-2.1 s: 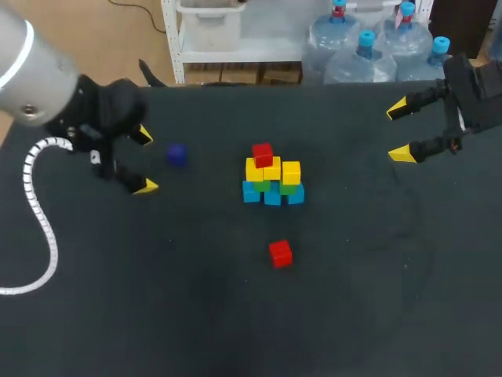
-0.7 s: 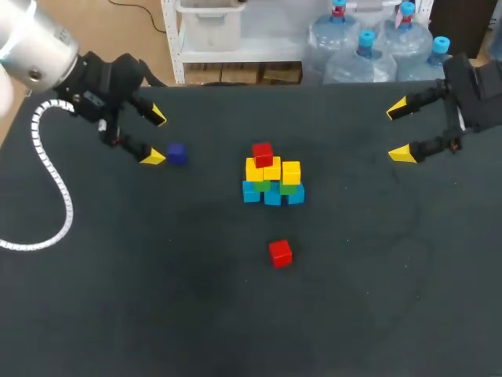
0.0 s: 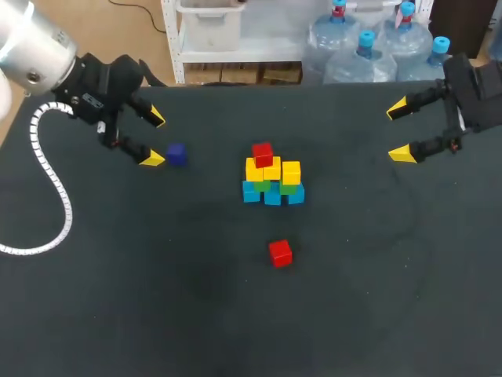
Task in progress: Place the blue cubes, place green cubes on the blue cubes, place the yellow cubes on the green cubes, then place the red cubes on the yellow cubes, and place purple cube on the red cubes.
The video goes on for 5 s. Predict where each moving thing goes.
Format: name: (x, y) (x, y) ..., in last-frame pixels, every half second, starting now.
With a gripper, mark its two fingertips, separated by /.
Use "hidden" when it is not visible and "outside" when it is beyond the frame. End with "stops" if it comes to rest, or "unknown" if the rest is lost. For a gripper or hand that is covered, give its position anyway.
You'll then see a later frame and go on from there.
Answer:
robot's right gripper: (391, 154)/(390, 116) (404, 165)/(403, 124) (396, 214)/(385, 167) (359, 228)/(340, 182) (340, 263)/(325, 218) (339, 268)/(322, 224) (339, 267)/(321, 223) (308, 281)/(288, 237) (303, 283)/(284, 242) (296, 278)/(279, 238) (299, 275)/(282, 235)

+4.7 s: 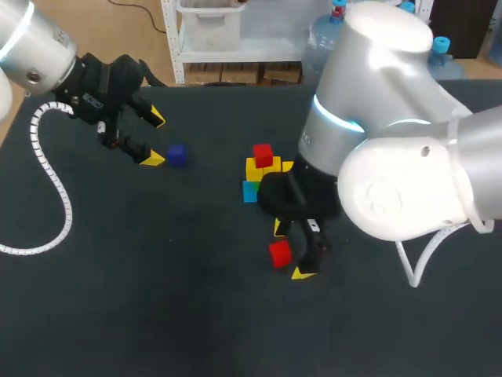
red cube: (281, 254) (281, 254) (281, 254) (281, 254) (281, 254) (281, 254) (281, 254) (281, 256) (278, 257) (288, 243) (297, 220)
robot's right gripper: (297, 275)/(280, 235) (294, 273)/(278, 234) (294, 274)/(279, 236) (289, 272)/(274, 235) (286, 274)/(273, 237) (290, 274)/(275, 237) (290, 276)/(276, 239) (285, 265)/(279, 249) (282, 265)/(277, 252) (288, 251)/(284, 237) (303, 228)/(299, 213)

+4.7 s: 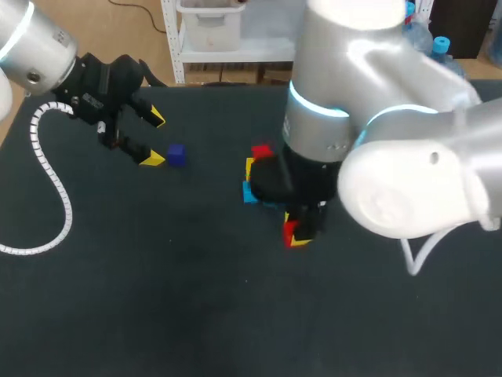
red cube: (295, 234) (298, 211) (301, 189) (298, 175) (297, 170) (293, 171) (290, 169) (288, 167) (287, 165) (286, 163) (285, 160)
robot's right gripper: (297, 241)/(292, 226) (306, 217)/(302, 201) (307, 195)/(303, 180) (298, 184)/(294, 170) (298, 178)/(295, 165) (294, 179)/(291, 165) (292, 176)/(289, 163) (290, 173)/(287, 161) (289, 172)/(286, 160) (288, 170)/(285, 158) (286, 167)/(283, 155)

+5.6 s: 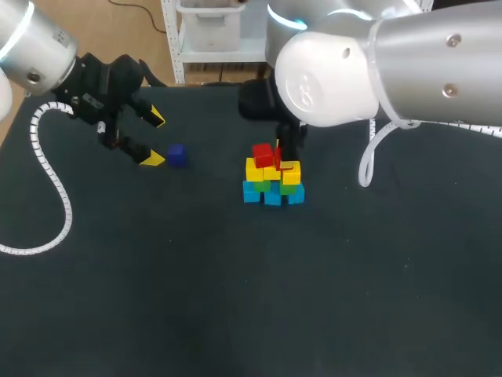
robot's right gripper: (286, 166)/(283, 154) (287, 165)/(284, 153) (285, 164)/(283, 152) (284, 163)/(281, 151) (284, 169)/(278, 142) (287, 163)/(280, 129) (323, 166)/(315, 129) (368, 176)/(357, 136) (388, 180)/(377, 138) (384, 168)/(372, 128) (375, 159)/(365, 121)

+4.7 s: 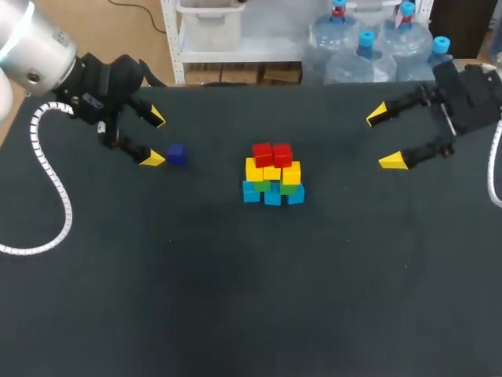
robot's left gripper: (161, 125)/(160, 160) (161, 125)/(160, 160) (159, 126)/(158, 161) (158, 117)/(153, 150) (167, 130)/(162, 158) (172, 128)/(165, 154) (171, 134)/(165, 157) (172, 134)/(171, 158) (170, 138)/(170, 162) (172, 141)/(174, 167) (174, 152)/(175, 162)

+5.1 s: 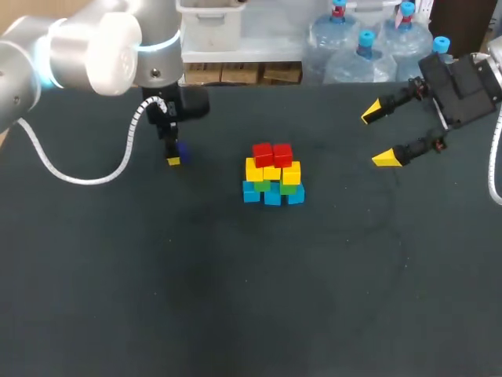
purple cube: (178, 153) (187, 141) (196, 133) (209, 133) (227, 135) (245, 137) (251, 137) (259, 137) (285, 141) (285, 150) (280, 152)
robot's left gripper: (174, 152)/(175, 162) (183, 146)/(184, 156) (191, 130)/(193, 141) (202, 133)/(203, 146) (226, 146)/(227, 160) (239, 140)/(239, 154) (245, 136)/(244, 149) (247, 136)/(247, 150) (277, 141)/(278, 154) (275, 148)/(278, 162) (271, 152)/(274, 165)

